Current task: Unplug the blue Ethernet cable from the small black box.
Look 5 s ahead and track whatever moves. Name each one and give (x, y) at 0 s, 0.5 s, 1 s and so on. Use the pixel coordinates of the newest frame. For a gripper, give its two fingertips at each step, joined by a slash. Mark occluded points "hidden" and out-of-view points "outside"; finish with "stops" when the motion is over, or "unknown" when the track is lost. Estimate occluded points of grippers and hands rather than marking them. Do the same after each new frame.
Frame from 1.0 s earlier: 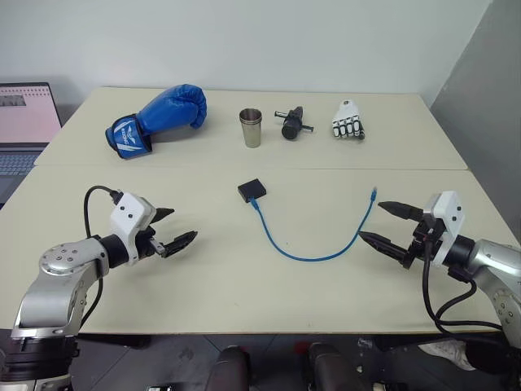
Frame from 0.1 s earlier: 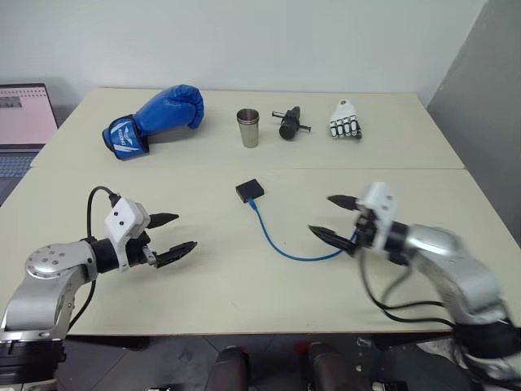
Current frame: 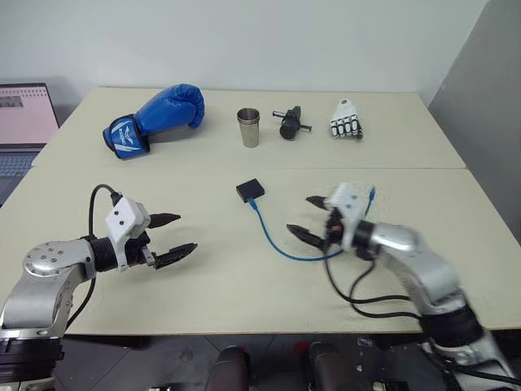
small black box: (251, 191) (251, 191) (248, 190) (241, 197) (234, 204) (228, 208) (230, 209) (233, 215) (237, 213) stops
blue Ethernet cable: (314, 235) (314, 235) (313, 234) (323, 230) (333, 227) (335, 226) (335, 226) (336, 229) stops
left gripper: (181, 217)/(198, 244) (186, 219)/(199, 249) (187, 215)/(202, 244) (202, 209)/(213, 232) (217, 203)/(224, 219) (228, 209)/(231, 215) (232, 212)/(234, 215) (236, 217)/(238, 220) (239, 214)/(240, 218) stops
right gripper: (306, 198)/(287, 226) (266, 206)/(249, 221) (255, 201)/(250, 204) (256, 204)/(253, 209) (257, 207)/(257, 213) (253, 210)/(254, 216) (255, 210)/(256, 217) (254, 207)/(256, 229) (266, 209)/(260, 231) (263, 214)/(256, 229) (260, 215)/(253, 227)

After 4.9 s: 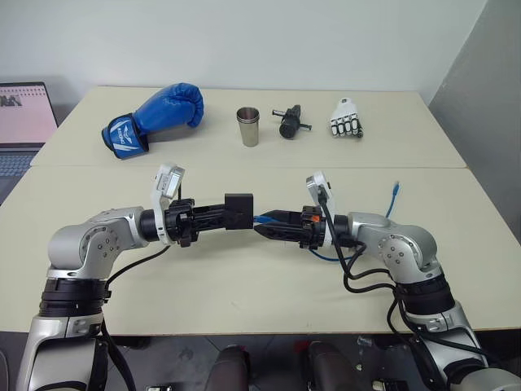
small black box: (239, 211) (239, 211) (239, 211) (241, 212) (241, 212) (242, 211) (242, 211) (239, 213) (226, 211) (230, 207) (200, 182)
blue Ethernet cable: (336, 232) (335, 232) (335, 233) (335, 233) (335, 233) (335, 233) (335, 233) (333, 235) (349, 228) (373, 219) (382, 218)
left gripper: (241, 213)/(243, 216) (241, 213)/(243, 216) (241, 213)/(243, 216) (243, 213)/(244, 216) (243, 212)/(245, 216) (244, 212)/(245, 215) (244, 212)/(246, 215) (241, 214)/(243, 218) (229, 212)/(230, 215) (233, 208)/(234, 211) (201, 181)/(205, 184)
right gripper: (260, 215)/(253, 227) (260, 216)/(253, 226) (261, 216)/(255, 226) (263, 217)/(254, 230) (262, 217)/(255, 227) (262, 217)/(256, 223) (261, 217)/(256, 221) (259, 220)/(254, 224) (296, 194)/(293, 197) (320, 176)/(317, 177) (295, 184)/(286, 208)

